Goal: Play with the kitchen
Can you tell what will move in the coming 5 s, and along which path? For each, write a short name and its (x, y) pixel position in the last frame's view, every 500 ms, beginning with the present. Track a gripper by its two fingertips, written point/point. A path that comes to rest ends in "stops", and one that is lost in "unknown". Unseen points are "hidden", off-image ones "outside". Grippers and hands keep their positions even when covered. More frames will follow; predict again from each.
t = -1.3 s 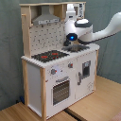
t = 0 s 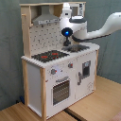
white toy microwave door: (74, 11) (74, 11) (74, 11) (75, 11) (75, 11) (77, 12) (78, 12) hidden hidden (87, 12) (89, 12)
gripper: (64, 7)/(63, 17) (63, 12)/(63, 12) (64, 10)/(64, 10) (68, 10)/(68, 10) (71, 10)/(71, 10) (75, 11)/(75, 11) (79, 13)/(79, 13) (83, 14)/(83, 14) (88, 12)/(88, 12) (90, 12)/(90, 12) (93, 12)/(93, 12)

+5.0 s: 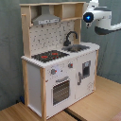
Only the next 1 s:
gripper: (93, 12)/(93, 12) (94, 12)/(94, 12) (95, 7)/(91, 18)

